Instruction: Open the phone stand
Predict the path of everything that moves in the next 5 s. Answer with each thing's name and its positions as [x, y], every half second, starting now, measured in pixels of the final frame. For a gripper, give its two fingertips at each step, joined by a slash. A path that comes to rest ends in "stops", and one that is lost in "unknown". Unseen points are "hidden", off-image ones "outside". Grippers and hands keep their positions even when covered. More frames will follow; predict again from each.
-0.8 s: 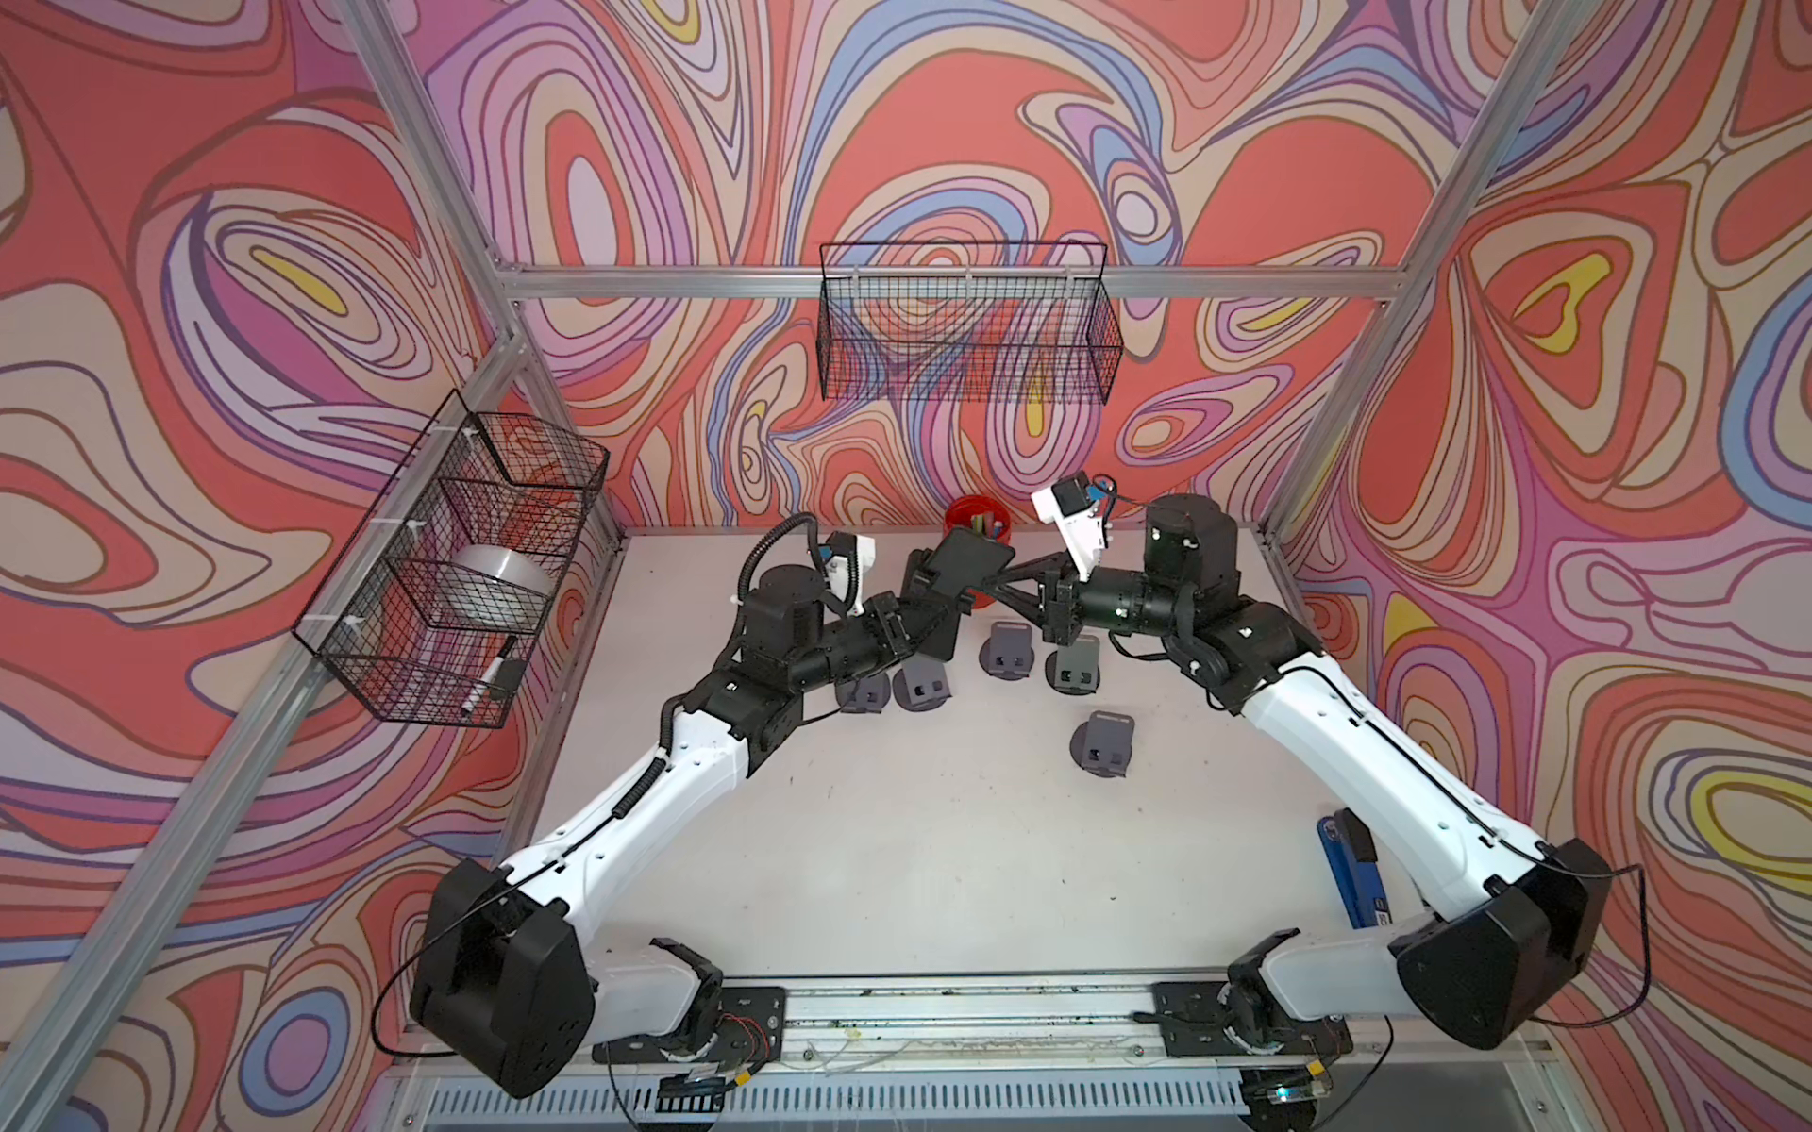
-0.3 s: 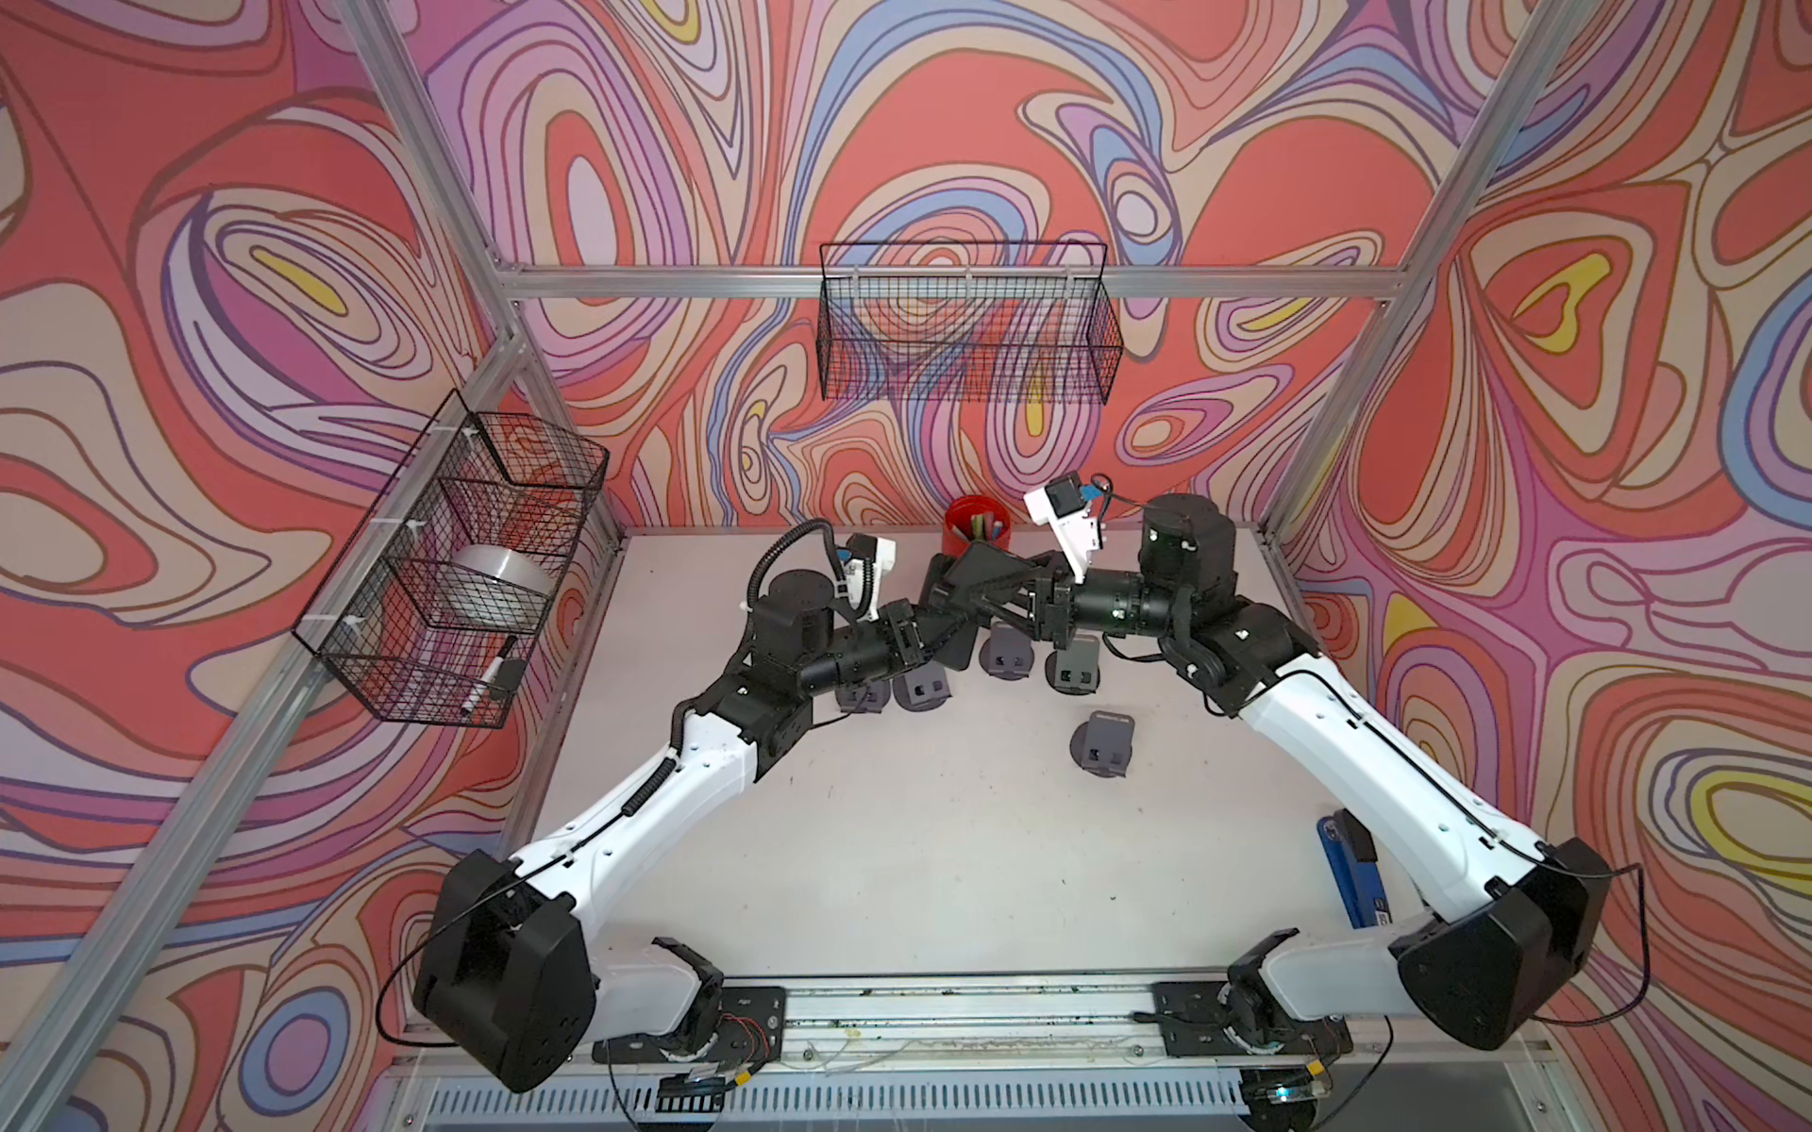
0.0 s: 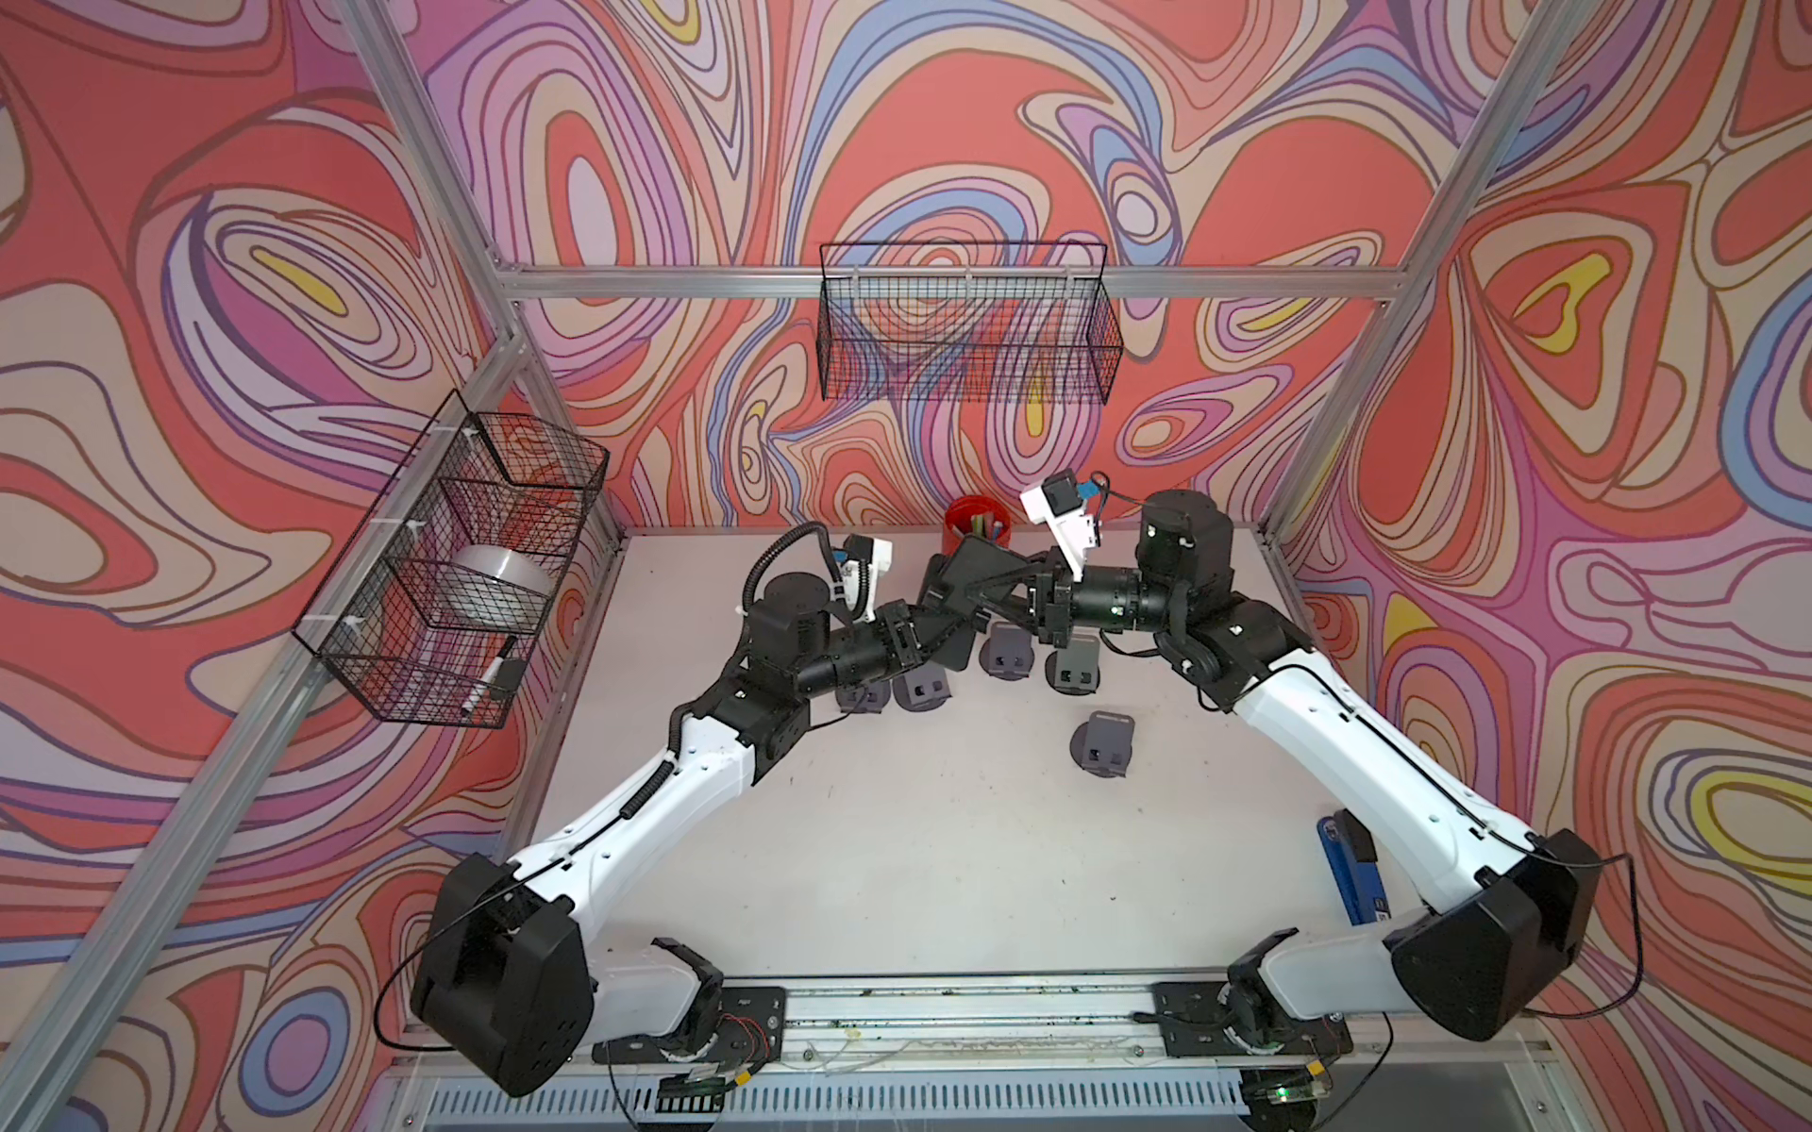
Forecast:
black folding phone stand: [965, 597] [965, 597] [895, 631] [826, 672] [801, 699] [803, 712] [802, 717] stops
robot's left gripper: [960, 622]/[962, 621] [960, 616]/[962, 615] [889, 651]/[891, 650] [800, 715]/[802, 712] [797, 730]/[799, 728] [807, 742]/[809, 740] [801, 751]/[803, 748] [792, 759]/[797, 750] [777, 770]/[786, 753] [740, 780]/[765, 744] [672, 748]/[721, 704]
robot's right gripper: [966, 591]/[969, 587] [966, 596]/[969, 588] [975, 628]/[990, 602] [983, 639]/[1003, 615] [976, 642]/[1000, 621] [979, 647]/[1004, 625] [980, 647]/[1006, 625] [982, 647]/[1008, 625] [983, 651]/[1009, 629] [985, 651]/[1012, 629] [1063, 641]/[1122, 638]

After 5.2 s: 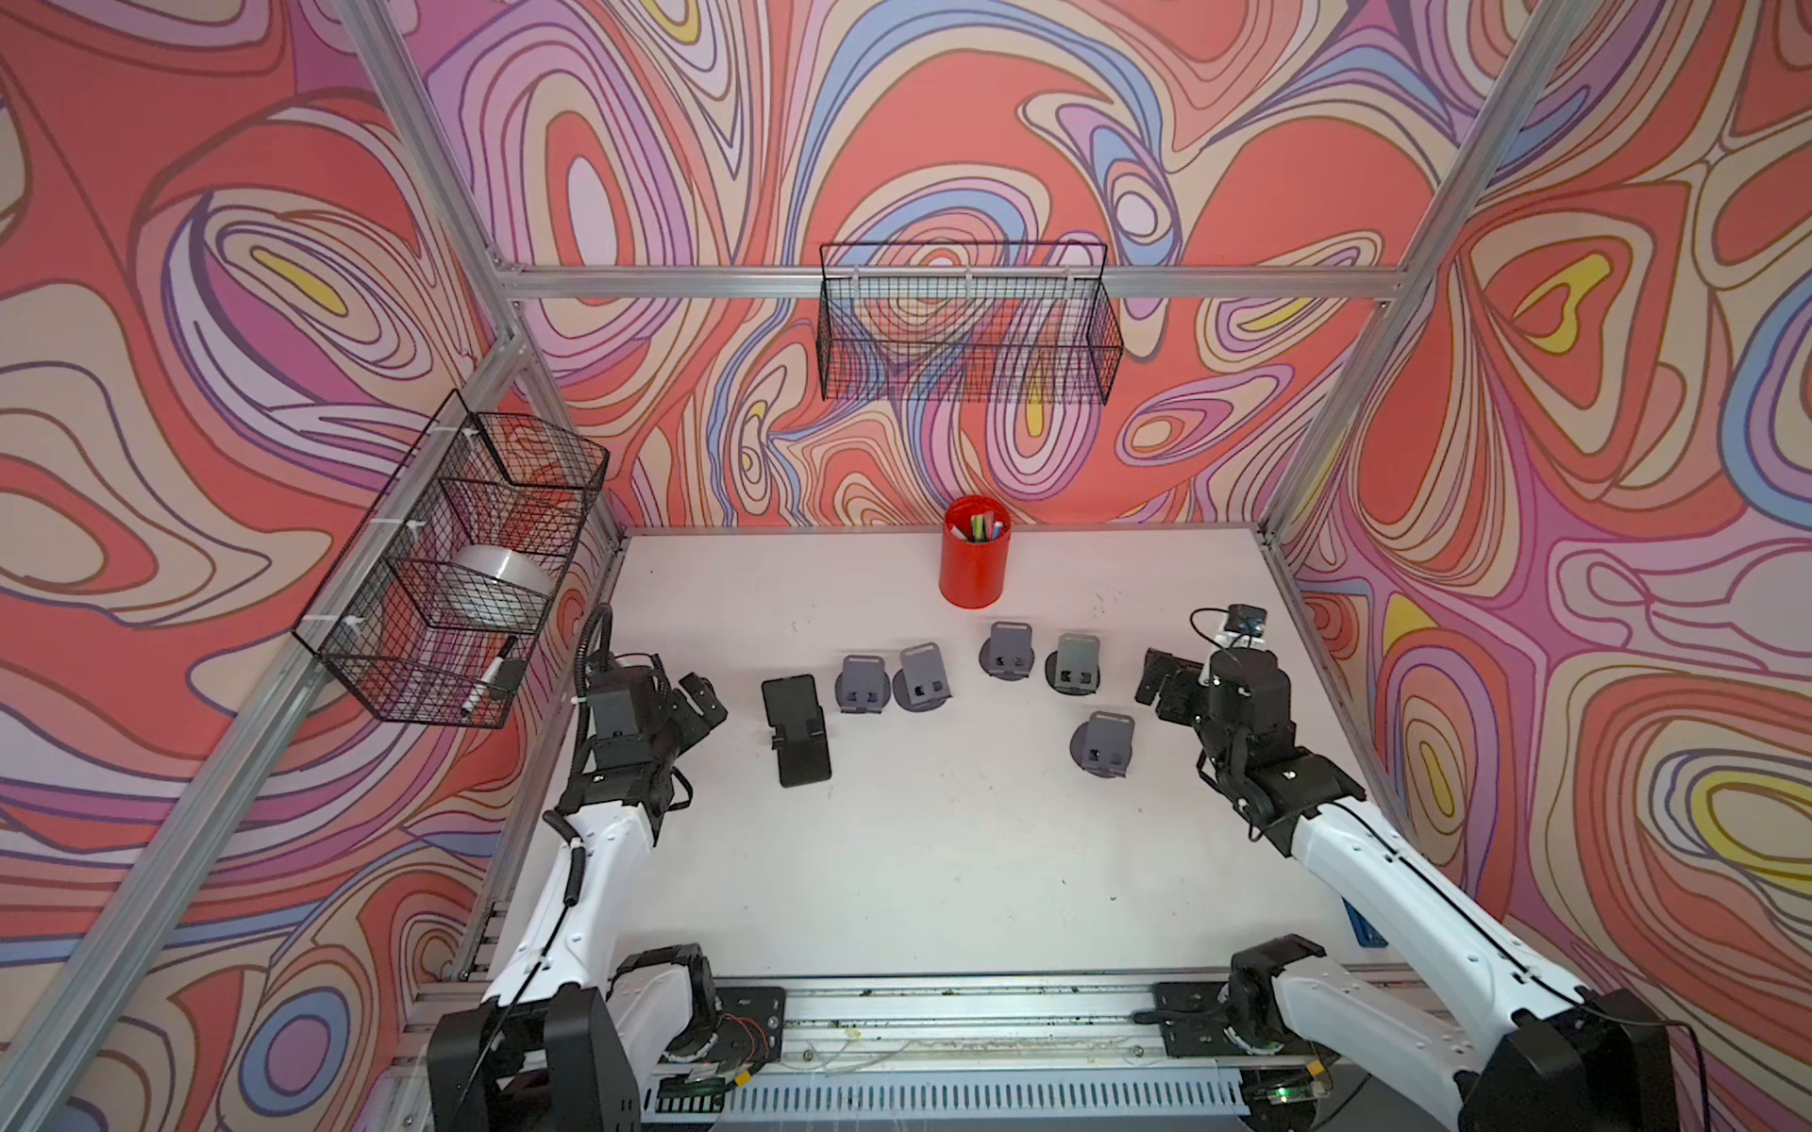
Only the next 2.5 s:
robot's left gripper: [643, 732]/[702, 688] [646, 721]/[714, 699] [690, 693]/[758, 689] stops
robot's right gripper: [1145, 653]/[1217, 670] [1193, 673]/[1264, 697] [1167, 659]/[1235, 674] [1155, 656]/[1221, 667] stops

